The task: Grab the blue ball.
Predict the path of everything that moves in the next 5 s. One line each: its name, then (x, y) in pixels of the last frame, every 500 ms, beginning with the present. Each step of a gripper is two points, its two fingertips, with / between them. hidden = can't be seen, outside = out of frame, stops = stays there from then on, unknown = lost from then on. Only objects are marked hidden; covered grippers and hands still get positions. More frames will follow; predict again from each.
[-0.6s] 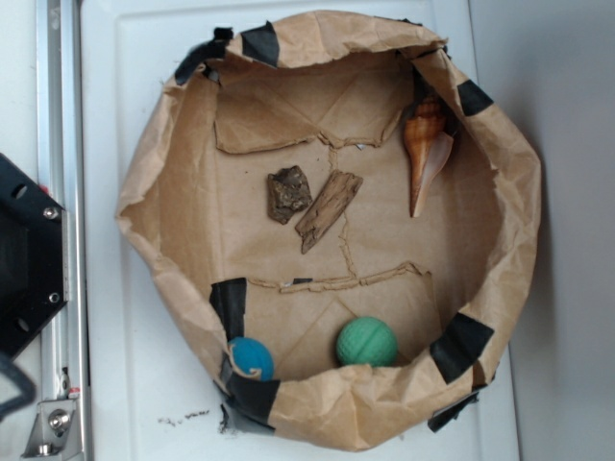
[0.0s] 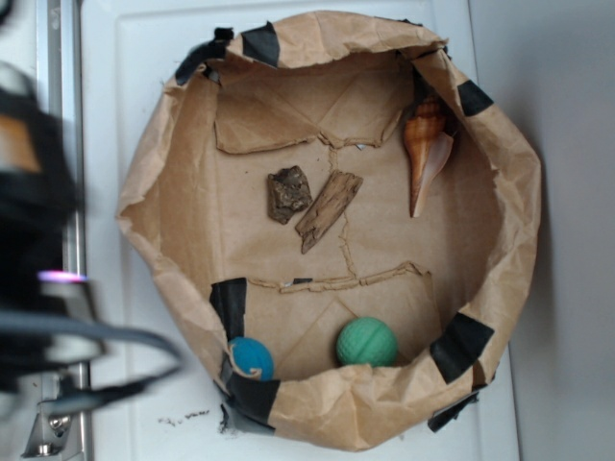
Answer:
black robot gripper: (46, 178)/(65, 277) (142, 190)/(180, 271) (237, 202)/(295, 265) (274, 232)/(335, 286) (254, 292)/(305, 350) (234, 324)/(281, 379) (239, 322)/(283, 375) (247, 318)/(289, 367) (243, 319)/(283, 363) (238, 321)/(273, 364) (228, 324)/(259, 375)

